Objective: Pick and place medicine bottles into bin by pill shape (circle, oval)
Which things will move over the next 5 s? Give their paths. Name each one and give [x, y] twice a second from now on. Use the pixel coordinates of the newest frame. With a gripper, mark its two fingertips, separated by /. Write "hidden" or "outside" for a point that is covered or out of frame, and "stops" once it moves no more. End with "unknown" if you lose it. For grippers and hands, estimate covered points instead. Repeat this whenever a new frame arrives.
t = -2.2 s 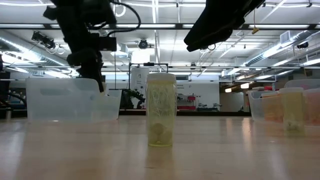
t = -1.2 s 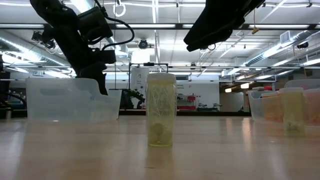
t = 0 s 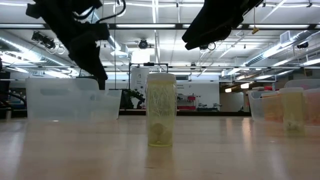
yellow pill bottle with white cap: [161, 109] [161, 109] [161, 109] [161, 109] [161, 109] [161, 109] [161, 109] [161, 109] [159, 102] [153, 85] [147, 63]
robot's left gripper: [106, 80]/[108, 78] [114, 73]/[116, 70] [123, 72]/[124, 68] [129, 77]/[126, 70] [120, 103]/[109, 99] [127, 115]/[116, 112] [149, 100]/[144, 89] [171, 87]/[171, 74] [175, 97]/[174, 91] [174, 96]/[174, 92] [159, 56]/[157, 49]
robot's right gripper: [184, 42]/[187, 49] [190, 48]/[192, 54] [201, 54]/[201, 57] [214, 42]/[215, 44] [213, 8]/[217, 16] [213, 11]/[218, 17] stops

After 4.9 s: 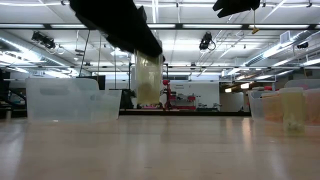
yellow pill bottle with white cap: [149, 71] [136, 54] [122, 58] [105, 65] [87, 82] [87, 100] [87, 102] stops
robot's left gripper: [163, 63]/[161, 55] [142, 47]/[140, 43] [130, 55]/[128, 55] [112, 60]/[110, 60] [94, 76]/[92, 76] [96, 92]/[94, 93] [98, 93]/[94, 92] [96, 97]/[91, 96] [96, 98]/[90, 96] [106, 83]/[101, 82] [118, 70]/[115, 66]
robot's right gripper: [214, 10]/[218, 17] [214, 10]/[218, 17] [214, 11]/[218, 17] [214, 12]/[218, 18] [214, 11]/[218, 18] [214, 11]/[218, 18] [214, 11]/[218, 18] [214, 11]/[218, 18] [214, 11]/[218, 18] [214, 11]/[218, 18] [219, 19]/[222, 27]

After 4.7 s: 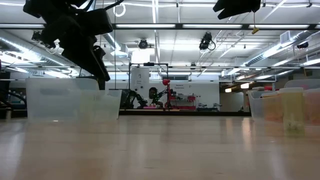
yellow pill bottle with white cap: [293, 109] [293, 109] [293, 109] [293, 109] [293, 109] [293, 109] [293, 109] [293, 109] [292, 107] [278, 95] [246, 84]
robot's left gripper: [109, 80]/[105, 78] [125, 60]/[122, 53] [127, 53]/[124, 44] [126, 53]/[123, 45] [125, 55]/[122, 47] [124, 55]/[120, 47] [111, 54]/[102, 44] [94, 45]/[77, 34] [92, 45]/[74, 33] [92, 45]/[74, 33] [87, 52]/[70, 40]
robot's right gripper: [214, 11]/[218, 18] [225, 30]/[227, 39] [236, 50]/[233, 58] [262, 63]/[252, 69] [280, 82]/[265, 85] [291, 95]/[274, 97] [299, 105]/[283, 105] [297, 105]/[286, 106] [298, 106]/[289, 106] [281, 92]/[274, 95] [246, 87]/[243, 91]

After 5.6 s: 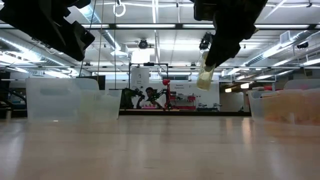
yellow pill bottle with white cap: [206, 71] [187, 66] [167, 68] [160, 81] [168, 95] [172, 101] [174, 104] [175, 108] stops
robot's left gripper: [82, 59]/[65, 49] [81, 60]/[64, 50] [78, 64]/[60, 55] [68, 72]/[50, 64] [68, 72]/[51, 63] [68, 72]/[51, 63] [69, 72]/[52, 63] [87, 61]/[74, 51] [99, 70]/[91, 62] [118, 64]/[114, 56] [127, 63]/[125, 56]
robot's right gripper: [209, 66]/[208, 71] [193, 60]/[193, 65] [162, 64]/[163, 67] [162, 74]/[162, 76] [168, 89]/[167, 90] [177, 98]/[175, 99] [177, 97]/[175, 99] [169, 80]/[168, 84] [164, 62]/[163, 67] [172, 40]/[170, 46] [187, 42]/[184, 47]

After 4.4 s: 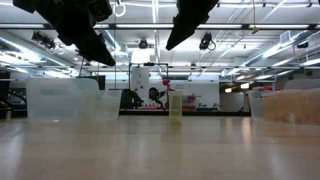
yellow pill bottle with white cap: [175, 109] [175, 109] [175, 109] [175, 109] [175, 109] [175, 109] [175, 109] [175, 109] [174, 109] [170, 93] [158, 63]
robot's left gripper: [115, 64]/[110, 56] [122, 64]/[119, 57] [141, 74]/[142, 68] [156, 88]/[157, 84] [161, 95]/[161, 90] [175, 98]/[177, 95] [179, 106]/[180, 105] [182, 102]/[183, 101] [182, 103]/[183, 102] [177, 86]/[177, 84] [165, 58]/[164, 54]
robot's right gripper: [170, 46]/[168, 50] [183, 42]/[181, 47] [202, 47]/[200, 51] [206, 47]/[204, 52] [209, 47]/[208, 51] [209, 43]/[207, 48] [209, 43]/[207, 48] [209, 43]/[207, 48] [209, 43]/[207, 48] [210, 45]/[208, 49] [210, 45]/[209, 50]

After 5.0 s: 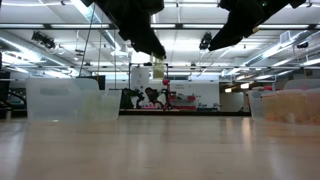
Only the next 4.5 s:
yellow pill bottle with white cap: [158, 63] [143, 55] [126, 55] [111, 75] [98, 82] [90, 95] [86, 103] stops
robot's left gripper: [165, 58]/[164, 54] [150, 52]/[149, 48] [133, 51]/[132, 49] [120, 71]/[118, 71] [106, 77]/[104, 76] [97, 93]/[95, 93] [94, 101]/[92, 102] [94, 102]/[91, 102] [94, 102]/[91, 102] [94, 96]/[90, 96]

